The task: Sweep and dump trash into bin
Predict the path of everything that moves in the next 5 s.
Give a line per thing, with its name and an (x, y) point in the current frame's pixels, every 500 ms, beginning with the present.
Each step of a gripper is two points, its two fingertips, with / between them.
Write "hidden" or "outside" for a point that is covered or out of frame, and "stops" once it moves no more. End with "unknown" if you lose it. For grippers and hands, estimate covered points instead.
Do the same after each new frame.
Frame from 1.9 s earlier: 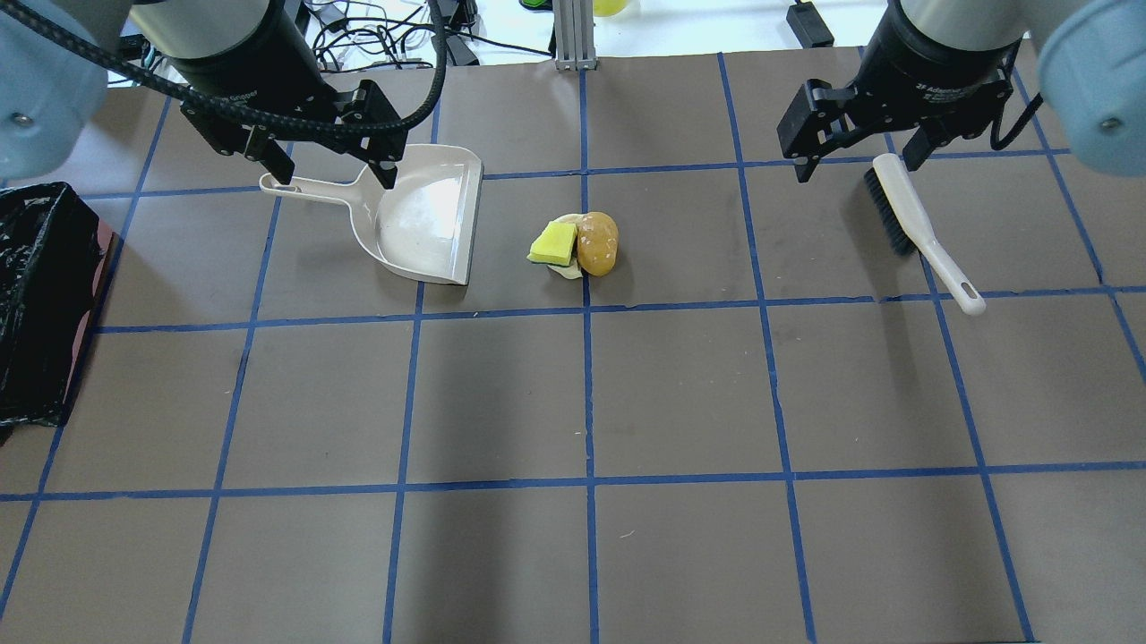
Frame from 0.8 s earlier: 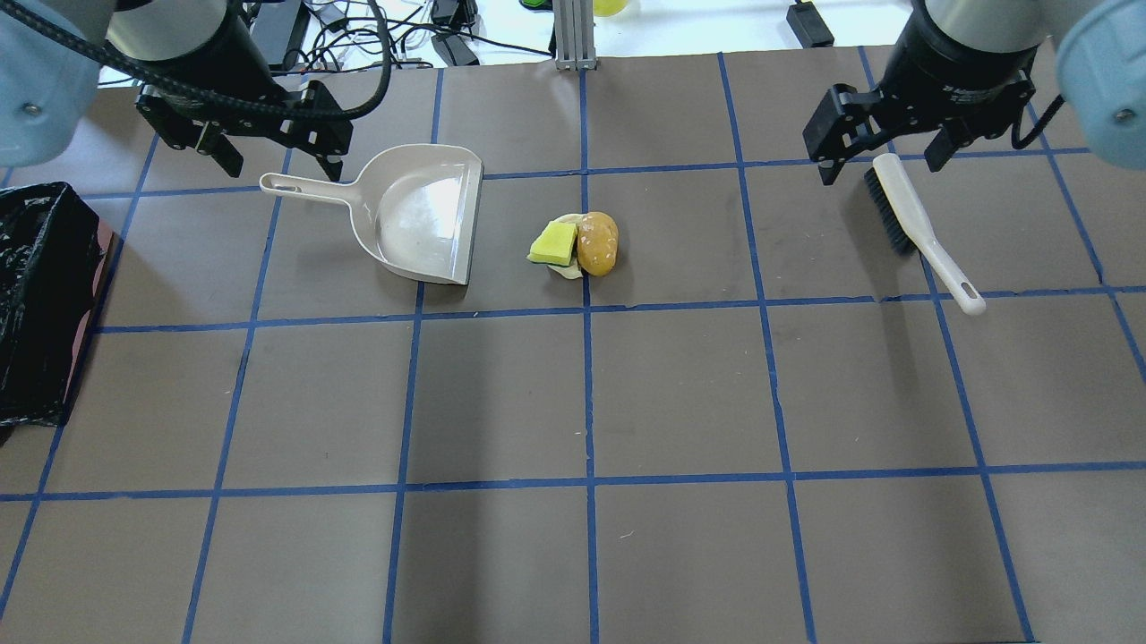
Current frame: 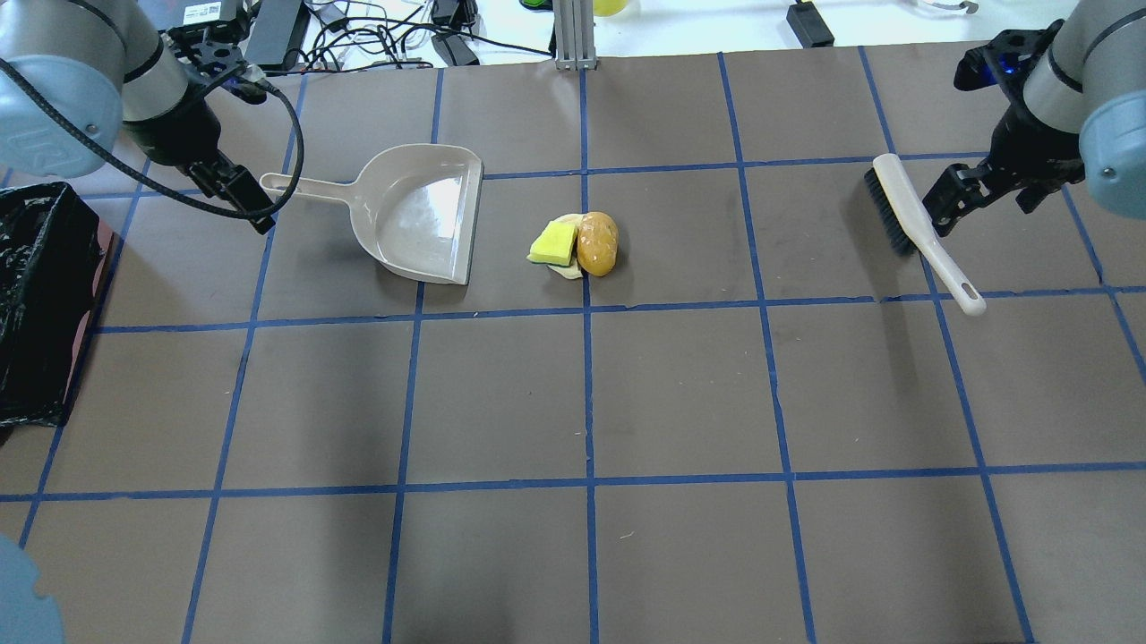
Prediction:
beige dustpan: (401, 209) (401, 209) (401, 209) (401, 209) (401, 209) (401, 207) (401, 206) (401, 207) (401, 207) (415, 214) (424, 218)
white hand brush with black bristles: (917, 227) (917, 227) (917, 227) (917, 227) (916, 227) (911, 221) (870, 219) (799, 222) (729, 226) (663, 250) (605, 266)
robot's left gripper: (220, 195)/(269, 228) (240, 172)/(266, 218) (268, 158)/(268, 210) (294, 175)/(290, 221) (303, 179)/(299, 221) (309, 188)/(306, 218) (309, 195)/(307, 212) (307, 193)/(305, 210) (309, 194)/(306, 211) (329, 196)/(325, 214) (335, 195)/(330, 213)
robot's right gripper: (940, 229)/(1018, 208) (939, 246)/(1004, 222) (931, 277)/(988, 252) (931, 292)/(985, 273) (935, 293)/(972, 283) (935, 285)/(953, 281) (917, 270)/(934, 266) (829, 265)/(848, 264) (728, 280)/(747, 282) (645, 310)/(664, 315) (596, 339)/(615, 345)

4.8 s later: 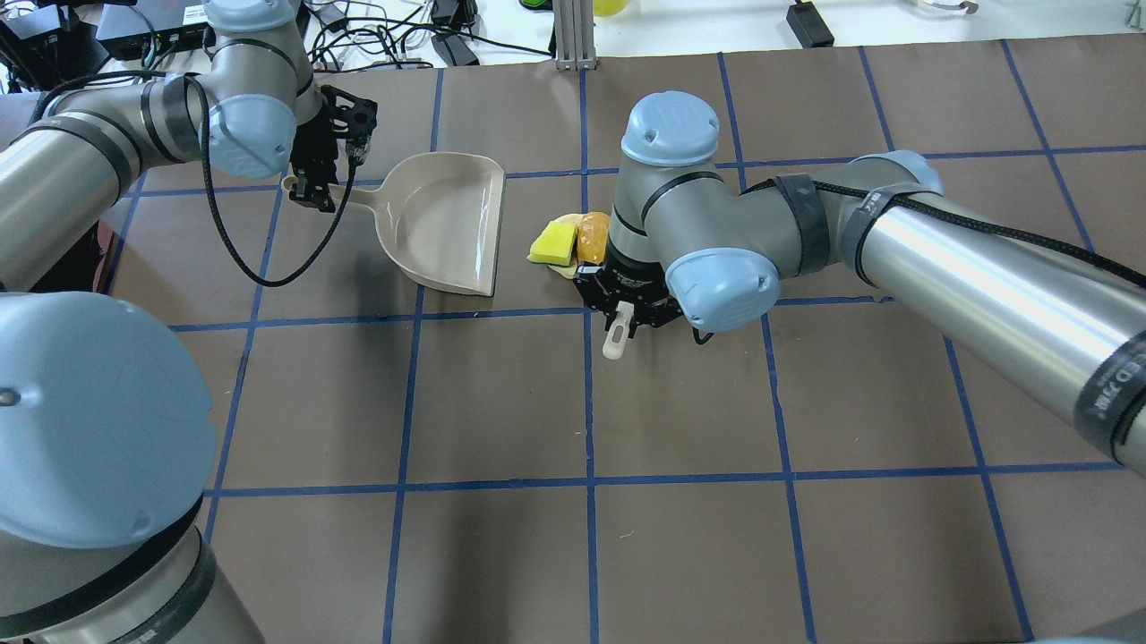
beige dustpan: (424, 218) (424, 218) (424, 218) (424, 218) (424, 218) (422, 215) (397, 199) (352, 173) (235, 158) (89, 169) (0, 200)
white hand brush with black bristles: (627, 267) (577, 266) (527, 265) (483, 262) (441, 258) (470, 241) (567, 219) (718, 194) (826, 192) (892, 200) (906, 212)
yellow sponge piece: (552, 243) (520, 235) (489, 227) (452, 223) (414, 220) (410, 215) (384, 201) (335, 178) (211, 168) (98, 170) hidden
orange-brown potato: (595, 241) hidden hidden hidden hidden (449, 202) (424, 185) (376, 152) (256, 136) (103, 146) (0, 177)
pale curved food scrap: (566, 249) hidden hidden hidden hidden (428, 211) (403, 200) (356, 179) (238, 168) (131, 168) hidden
robot's left gripper: (334, 195)/(330, 213) (335, 196)/(331, 213) (335, 196)/(331, 213) (335, 195)/(330, 212) (333, 193)/(329, 211) (332, 192)/(328, 210) (312, 192)/(310, 210) (260, 181)/(259, 198) (144, 160)/(142, 179) outside outside
robot's right gripper: (613, 327)/(631, 333) (574, 351)/(592, 357) (515, 330)/(533, 335) (462, 319)/(480, 325) (424, 320)/(442, 326) (457, 309)/(475, 314) (546, 288)/(565, 292) (704, 261)/(725, 262) (852, 255)/(874, 253) (901, 266)/(922, 264) (920, 277)/(941, 276)

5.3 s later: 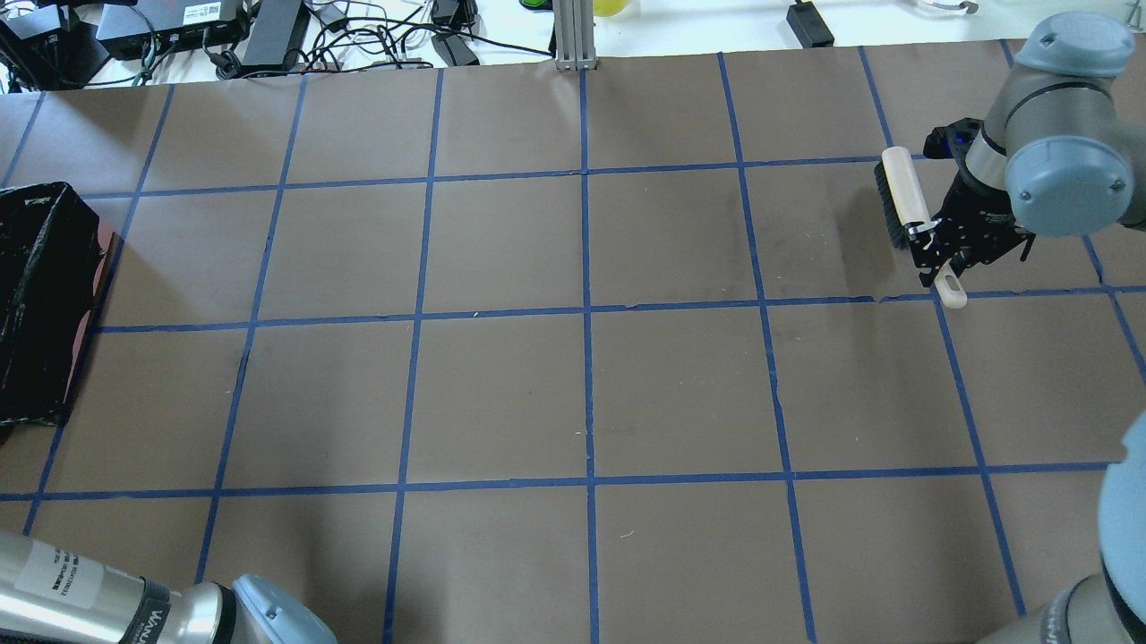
beige dustpan: hidden hidden hidden hidden hidden (0, 211) (66, 201) (190, 183) (314, 164) (378, 166) (387, 187)
robot's left gripper: outside outside outside outside outside outside outside (117, 103)/(113, 122) (240, 135)/(238, 152) (302, 164)/(300, 181) (309, 182)/(306, 200)
robot's right gripper: (924, 283)/(944, 282) (922, 287)/(942, 286) (924, 290)/(943, 289) (919, 288)/(950, 286) (914, 266)/(985, 261) (944, 198)/(1028, 189) (856, 192)/(944, 184) (825, 200)/(913, 192) (837, 212)/(931, 203) (835, 209)/(931, 201) (804, 221)/(896, 218)

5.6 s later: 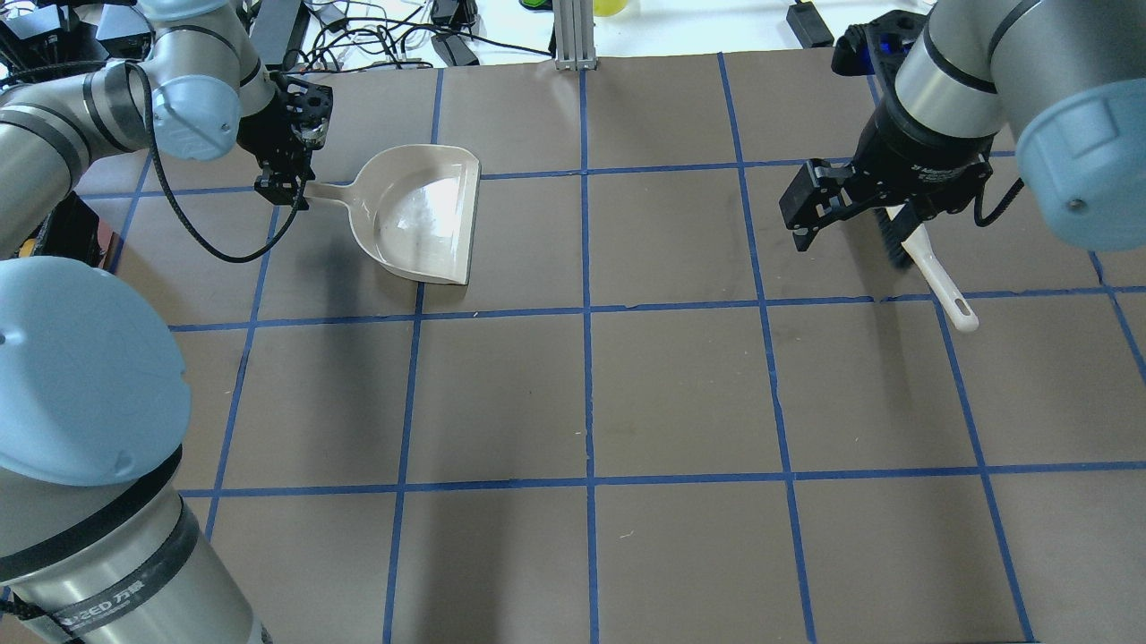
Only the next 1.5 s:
robot's left gripper: (309, 186)/(304, 208) (288, 145)/(280, 185) (239, 96)/(249, 136) (230, 109)/(272, 140)

